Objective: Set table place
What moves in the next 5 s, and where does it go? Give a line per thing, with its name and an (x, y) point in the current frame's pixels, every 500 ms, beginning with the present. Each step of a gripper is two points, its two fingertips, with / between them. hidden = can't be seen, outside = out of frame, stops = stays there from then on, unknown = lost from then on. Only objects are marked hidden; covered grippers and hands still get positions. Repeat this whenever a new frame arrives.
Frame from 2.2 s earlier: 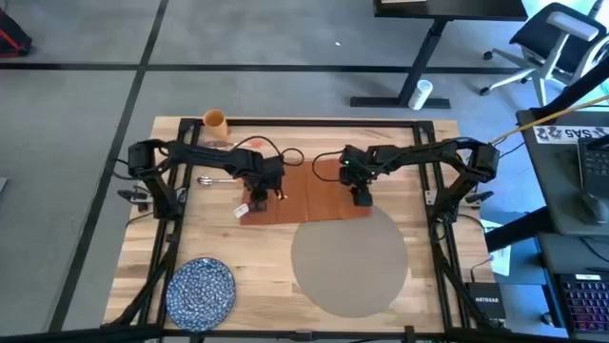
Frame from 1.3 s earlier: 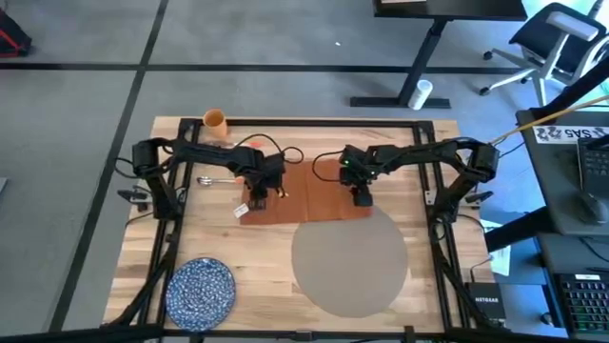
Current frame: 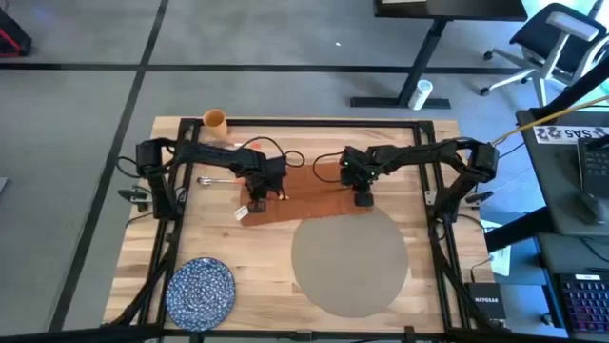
rust-orange cloth napkin: (304, 191) (304, 188) (304, 188) (304, 187) (304, 186) (304, 186) (304, 186) (304, 186) (302, 187) (304, 180) (310, 165)
left gripper: (253, 194)/(257, 194) (249, 189)/(253, 189) (249, 190)/(254, 190) (251, 191)/(260, 191) (251, 190)/(264, 190) (251, 185)/(266, 185) (250, 183)/(266, 183) (253, 186)/(264, 186) (253, 187)/(259, 187) (253, 180)/(256, 180) (253, 166)/(256, 166)
right gripper: (361, 190)/(364, 190) (362, 184)/(366, 184) (360, 181)/(364, 181) (360, 181)/(364, 181) (360, 181)/(364, 181) (360, 181)/(364, 181) (360, 181)/(364, 181) (360, 181)/(364, 181) (360, 181)/(364, 181) (361, 175)/(365, 175) (367, 162)/(371, 162)

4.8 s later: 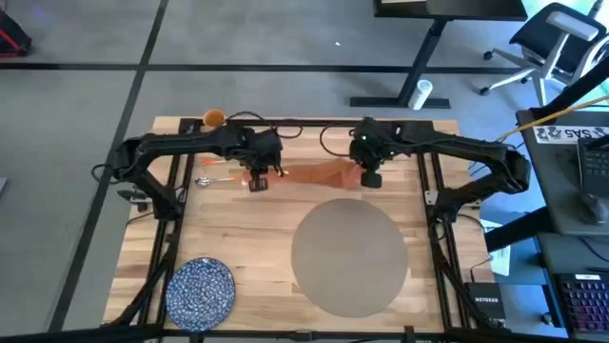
rust-orange cloth napkin: (306, 173) (316, 153) (324, 176) (323, 205) (323, 234) (324, 247) (325, 253) (326, 242) (317, 240) (316, 235) (316, 231)
left gripper: (252, 173)/(256, 173) (253, 155)/(257, 155) (253, 184)/(257, 184) (252, 219)/(256, 217) (255, 240)/(259, 239) (254, 252)/(258, 251) (254, 260)/(258, 259) (261, 249)/(265, 248) (258, 246)/(262, 245) stops
right gripper: (363, 169)/(366, 169) (375, 152)/(379, 152) (383, 167)/(387, 168) (382, 189)/(385, 190) (386, 217)/(390, 218) (384, 233)/(388, 234) (384, 238)/(388, 239) (378, 229)/(382, 230) (374, 218)/(378, 220) (372, 210)/(375, 212) (369, 202)/(373, 204)

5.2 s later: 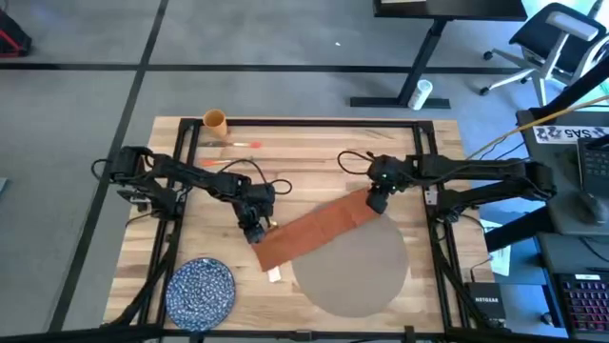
left gripper: (255, 243)/(261, 241) (249, 234)/(265, 222) (248, 239)/(264, 227) (251, 236)/(265, 224) (258, 232)/(269, 220) (255, 233)/(267, 222) (251, 237)/(265, 225) (252, 242)/(262, 233) (250, 252)/(256, 247) (254, 255)/(258, 253) (279, 235)/(283, 233)

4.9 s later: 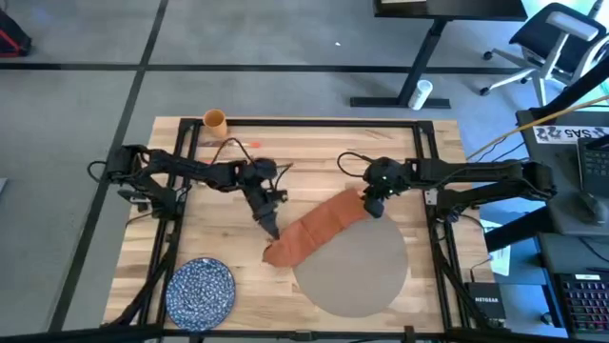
rust-orange cloth napkin: (314, 230) (325, 221) (328, 218) (330, 216) (332, 215) stops
left gripper: (276, 240)/(280, 238) (293, 215)/(296, 212) (309, 211)/(312, 208) (322, 205)/(325, 202) (327, 197)/(330, 194) (339, 197)/(342, 194) (344, 197)/(347, 194) (344, 192)/(348, 189) stops
right gripper: (361, 197)/(364, 200) (360, 197)/(364, 200) (355, 191)/(361, 197) (351, 182)/(360, 191) (351, 167)/(360, 177) stops

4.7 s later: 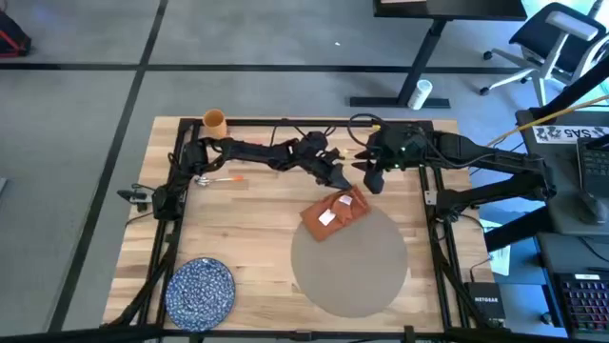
left gripper: (344, 191)/(352, 187) (338, 193)/(345, 188) (331, 195)/(338, 190) (322, 196)/(329, 191) (305, 194)/(311, 189) (287, 191)/(294, 187) (269, 194)/(275, 190) (259, 195)/(264, 191) stops
right gripper: (351, 165)/(361, 174) (354, 169)/(363, 179) (357, 173)/(366, 185) (358, 178)/(367, 191) (353, 187)/(359, 200) (348, 195)/(352, 210) (328, 200)/(333, 216) (324, 203)/(329, 220) (320, 206)/(327, 223) stops

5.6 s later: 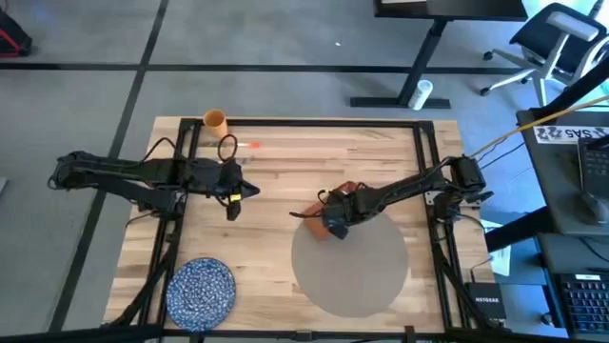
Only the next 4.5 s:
right gripper: (319, 208)/(326, 221) (320, 210)/(326, 219) (320, 212)/(325, 218) (323, 209)/(327, 214) (328, 204)/(331, 208) (336, 204)/(339, 208) (349, 211)/(352, 216) (347, 209)/(353, 218) (355, 205)/(362, 217) (351, 199)/(358, 213)

